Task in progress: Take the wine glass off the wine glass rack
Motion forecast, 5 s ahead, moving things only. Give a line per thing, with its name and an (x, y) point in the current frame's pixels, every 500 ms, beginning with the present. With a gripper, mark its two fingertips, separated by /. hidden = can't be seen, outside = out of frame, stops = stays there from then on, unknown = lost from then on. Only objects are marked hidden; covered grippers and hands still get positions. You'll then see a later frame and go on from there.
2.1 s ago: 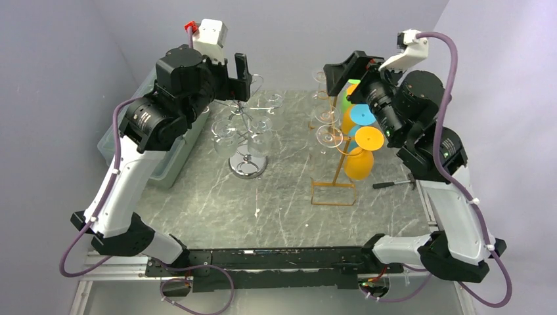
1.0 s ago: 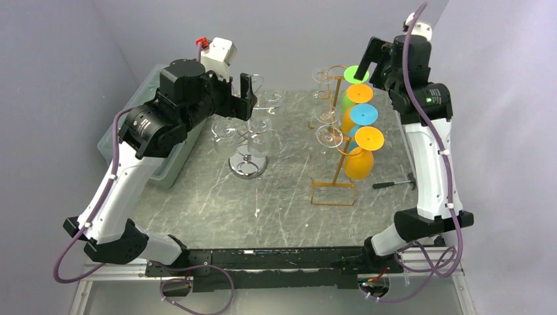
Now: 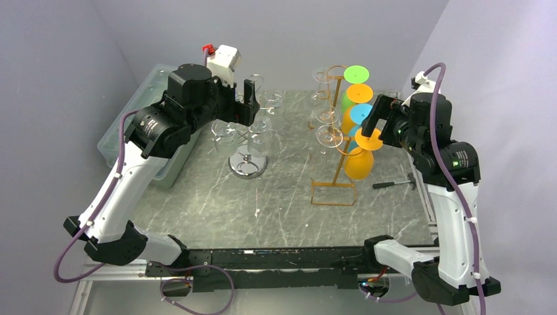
orange wine glass: (363, 154) (363, 154) (363, 154) (363, 154) (365, 152) (371, 149) (375, 150) (384, 149) (392, 156) (393, 162) (390, 163)
robot's left gripper: (229, 97)/(258, 106) (229, 97)/(259, 106) (231, 97)/(260, 107) (232, 98)/(261, 107) (233, 98)/(263, 108) (235, 99)/(263, 108) (239, 98)/(268, 108) (256, 100)/(281, 113) (298, 112)/(317, 135) (350, 131)/(361, 159) (380, 143)/(385, 172)
robot's right gripper: (364, 123)/(395, 131) (357, 131)/(387, 136) (352, 136)/(381, 139) (355, 137)/(382, 139) (358, 136)/(383, 138) (367, 133)/(393, 137) (369, 133)/(394, 139) (382, 130)/(408, 138) (394, 140)/(420, 148) (400, 145)/(426, 153) (395, 149)/(419, 156)

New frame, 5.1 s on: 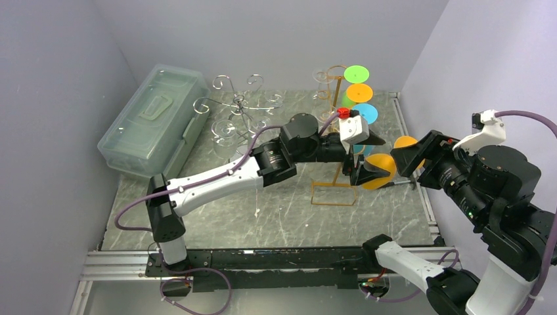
orange wine glass: (389, 164) (383, 166) (383, 170) (389, 171) (384, 158) (336, 112) (286, 78) (265, 75) (259, 76) stops
robot's left gripper: (384, 144)/(389, 173) (398, 148)/(402, 173) (409, 161)/(411, 173) (418, 167)/(418, 168) (411, 142)/(412, 142) (343, 75)/(343, 75) (263, 46)/(264, 45) (254, 55)/(254, 55) (238, 49)/(238, 48) (238, 51)/(238, 50) (249, 56)/(249, 55)
robot's right gripper: (394, 149)/(419, 156) (392, 150)/(416, 157) (395, 152)/(419, 159) (399, 153)/(425, 161) (406, 144)/(430, 147) (386, 130)/(408, 129) (335, 109)/(349, 103) (316, 103)/(329, 95) (304, 104)/(316, 96) (302, 102)/(313, 95) (283, 96)/(293, 91)

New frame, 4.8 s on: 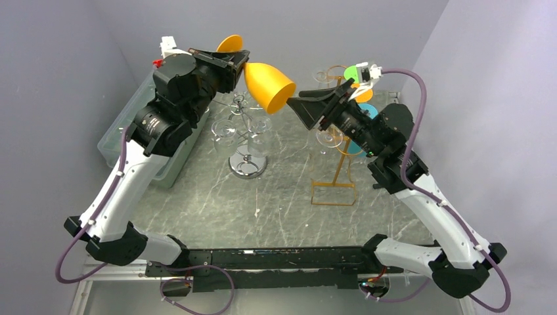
orange wine glass: (259, 77) (262, 80) (266, 82) (282, 105) (271, 168) (258, 207) (260, 213) (262, 218) stops
robot's left gripper: (247, 54)/(247, 53) (252, 59)/(252, 59) (247, 75)/(254, 48) (206, 83)/(226, 70) (197, 95)/(225, 94) (183, 106)/(213, 106) (170, 113)/(200, 112) (172, 117)/(202, 116) (177, 116)/(207, 115) (186, 115)/(216, 115) (195, 109)/(225, 110)
robot's right gripper: (288, 98)/(299, 92) (282, 89)/(287, 88) (285, 87)/(285, 87) (310, 107)/(310, 107) (283, 174)/(283, 174) (272, 198)/(272, 198) (275, 211)/(275, 211) (269, 211)/(276, 205) (270, 200)/(280, 193) (282, 139)/(301, 132) (353, 88)/(380, 92)

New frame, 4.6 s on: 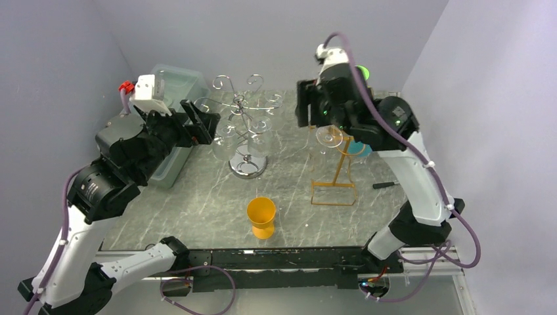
blue wine glass: (361, 131) (361, 131) (361, 131) (362, 131) (362, 131) (362, 130) (365, 126) (367, 126) (373, 124) (387, 119) (393, 97)
robot's left gripper: (189, 114)/(219, 114) (196, 108)/(226, 109) (205, 108)/(234, 110) (205, 109)/(234, 111) (205, 109)/(234, 111) (205, 109)/(234, 111) (204, 109)/(233, 111) (202, 107)/(231, 109) (202, 107)/(232, 109) (211, 107)/(240, 110) (229, 99)/(256, 104)
robot's right gripper: (297, 112)/(320, 108) (368, 94)/(394, 101) (380, 106)/(394, 116) (371, 107)/(375, 113) (371, 110)/(374, 113) (372, 113)/(372, 113) (372, 111)/(372, 111) (376, 110)/(376, 110) (381, 108)/(381, 108) (392, 108)/(392, 108) (416, 82)/(416, 83)

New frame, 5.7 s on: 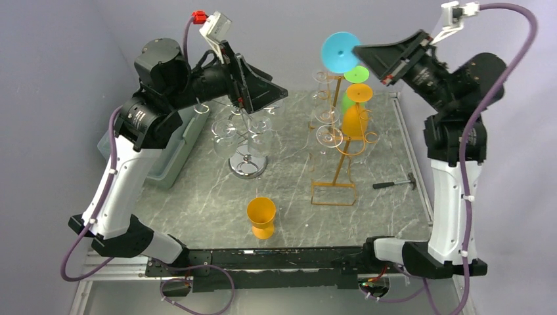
blue wine glass: (341, 53) (296, 63) (287, 64) (276, 51) (268, 40) (271, 39) (273, 40) (278, 43) (287, 52) (296, 61) (305, 110)
robot's left gripper: (271, 77)/(286, 90) (274, 70)/(281, 76) (281, 73)/(282, 74) (277, 66)/(277, 66) (262, 42)/(262, 42) (258, 37)/(258, 37) (256, 39)/(256, 39) (253, 38)/(253, 38) (261, 54)/(246, 35) (238, 78)/(241, 69) (216, 105)/(234, 105)
robot's right gripper: (354, 47)/(354, 47) (307, 56)/(307, 56) (296, 58)/(296, 58) (304, 54)/(318, 48) (320, 54)/(325, 49) (300, 58)/(304, 53) (290, 63)/(289, 53) (293, 58)/(289, 52) (293, 59)/(293, 59) (310, 65)/(310, 65) (321, 125)/(321, 125)

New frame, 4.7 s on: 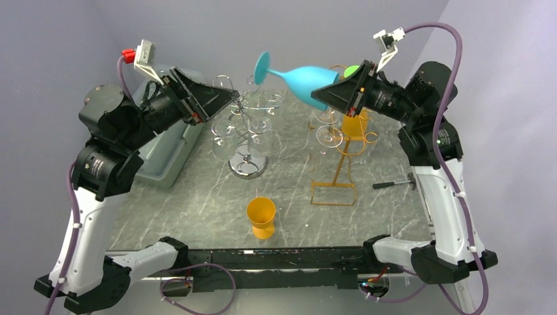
blue wine glass: (301, 83) (308, 136) (314, 185) (314, 207) (306, 216) (303, 215) (298, 216) stops
robot's left gripper: (224, 95)/(237, 91) (212, 111)/(232, 111) (209, 115)/(231, 116) (209, 118)/(231, 119) (204, 118)/(227, 120) (201, 119)/(224, 121) (201, 120)/(225, 122) (201, 120)/(225, 122) (202, 120)/(226, 121) (205, 115)/(228, 116) (212, 113)/(236, 114)
robot's right gripper: (312, 92)/(312, 92) (318, 160)/(318, 160) (319, 192)/(319, 192) (312, 215)/(312, 214) (300, 220)/(300, 219) (295, 221)/(295, 221) (293, 222)/(298, 218) (289, 213)/(298, 206) (285, 189)/(300, 180) (326, 95)/(355, 96) (375, 78)/(393, 91)

